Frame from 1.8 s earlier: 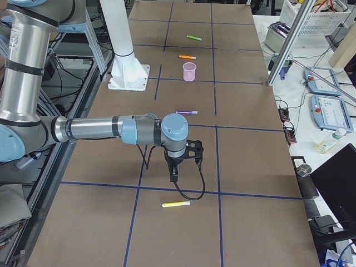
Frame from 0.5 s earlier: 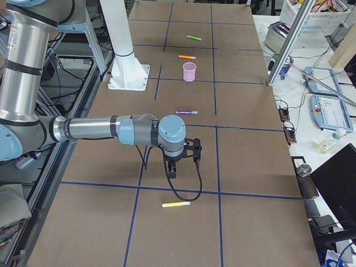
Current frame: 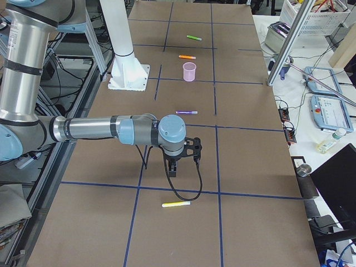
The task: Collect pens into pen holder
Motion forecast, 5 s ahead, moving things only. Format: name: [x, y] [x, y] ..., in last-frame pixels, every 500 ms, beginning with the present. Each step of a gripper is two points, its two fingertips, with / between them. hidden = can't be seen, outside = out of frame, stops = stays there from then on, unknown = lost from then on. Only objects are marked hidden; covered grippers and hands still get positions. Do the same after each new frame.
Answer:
green pen: [194, 38] [194, 38] [194, 38] [194, 38] [194, 38] [194, 38] [194, 38] [194, 39] [194, 42] [195, 44] [192, 53]
robot's left gripper: outside/[190, 1] [193, 7]/[189, 11] [196, 21]/[192, 24] [195, 31]/[192, 35] [196, 36]/[193, 40] [195, 38]/[193, 40] [194, 39]/[193, 40] [194, 39]/[193, 40] [198, 37]/[197, 38] [200, 39]/[199, 40] [191, 54]/[189, 55]

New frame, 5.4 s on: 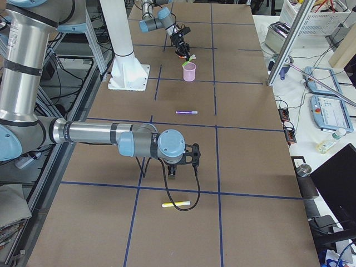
green pen: [189, 61] [189, 66] [189, 71] stops
yellow pen: [176, 204] [176, 204] [176, 204] [176, 204] [176, 204] [176, 204] [176, 204] [176, 204] [181, 187] [188, 160] [193, 131]
robot's left gripper: [189, 60]/[188, 61] [191, 61]/[188, 63] [194, 58]/[189, 62] [199, 52]/[194, 58] [201, 48]/[196, 54] [201, 48]/[196, 54] [201, 48]/[196, 54] [201, 48]/[197, 54] [202, 47]/[197, 53] [202, 46]/[197, 52] [203, 40]/[199, 45]
robot's right gripper: [173, 153]/[172, 172] [173, 153]/[172, 172] [173, 160]/[171, 179] [177, 178]/[177, 197] [182, 187]/[183, 205] [178, 194]/[179, 213] [176, 194]/[177, 211] [175, 196]/[176, 209] [177, 199]/[177, 202] [188, 171]/[188, 174] [194, 128]/[195, 131]

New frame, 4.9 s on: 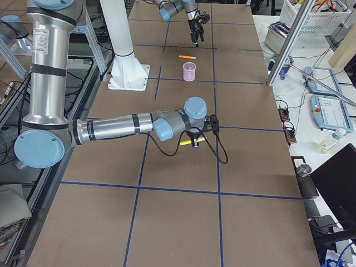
yellow pen: [192, 141] [194, 105] [194, 78] [194, 72] [193, 66] hidden hidden hidden hidden hidden hidden
robot's left gripper: [202, 42]/[198, 48] [203, 36]/[199, 40] [201, 34]/[198, 38] [200, 33]/[197, 37] [200, 33]/[198, 38] [200, 35]/[198, 40] [199, 44]/[197, 49] [194, 50]/[192, 56] [189, 53]/[187, 59] [187, 56]/[186, 59] [187, 56]/[186, 60]
robot's right gripper: [193, 140]/[193, 143] [196, 97]/[196, 100] [194, 66]/[194, 68] [195, 57]/[195, 59] [196, 60]/[196, 62] [193, 58]/[192, 65] [191, 55]/[189, 68] [195, 69]/[193, 81] [196, 79]/[194, 91] [195, 82]/[193, 95] [195, 82]/[193, 95]

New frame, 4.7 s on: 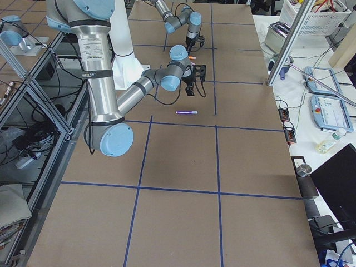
orange pen: [187, 57] [189, 56] [190, 56] [192, 55] [194, 54] [196, 53] [196, 56] hidden hidden hidden hidden
robot's left gripper: [187, 56]/[186, 59] [187, 56]/[186, 59] [187, 57]/[187, 58] [194, 52]/[193, 53] [197, 51]/[196, 52] [196, 55]/[195, 56] [195, 59]/[194, 60] [193, 60]/[192, 61] [190, 59]/[188, 60] [192, 55]/[189, 56] [196, 45]/[193, 48]
robot's right gripper: [195, 82]/[193, 95] [195, 82]/[193, 95] [195, 82]/[193, 95] [194, 82]/[192, 95] [194, 86]/[192, 99] [194, 87]/[193, 100] [194, 87]/[193, 100] [194, 87]/[193, 100] [194, 88]/[192, 101] [196, 92]/[194, 104] [192, 98]/[191, 107]

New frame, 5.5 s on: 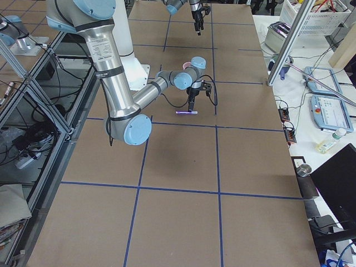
purple pen: [187, 112] [187, 112] [187, 112] [187, 112] [189, 107] [190, 88] [191, 68] [191, 67] [190, 67] [190, 67] [189, 72]
robot's left gripper: [202, 31]/[199, 36] [201, 26]/[198, 31] stops
robot's right gripper: [190, 102]/[189, 112] [188, 105]/[187, 114] [187, 107]/[186, 116] [186, 111]/[186, 115] [188, 108]/[188, 110] [191, 83]/[191, 85] [191, 64]/[191, 66] [189, 59]/[189, 61] [191, 61]/[191, 63] [191, 62]/[191, 67] [188, 53]/[187, 64]

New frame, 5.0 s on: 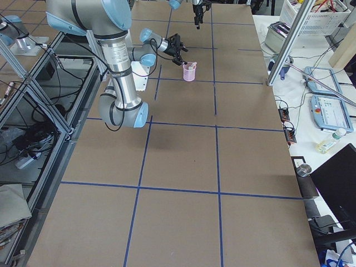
robot's left gripper: [201, 24]/[198, 30] [201, 24]/[197, 29] [203, 17]/[198, 22] [203, 7]/[201, 11] outside/[200, 1] outside/[198, 1] outside/[197, 1] outside/[195, 0] outside/[193, 0] outside outside/[190, 0]
robot's right gripper: [188, 53]/[187, 64] [189, 64]/[189, 76] [194, 87]/[194, 100] [196, 123]/[199, 137] [193, 153]/[198, 171] [182, 162]/[184, 181] [182, 164]/[184, 183] [183, 163]/[185, 182] [182, 164]/[184, 183] [182, 162]/[184, 182] [183, 159]/[185, 178]

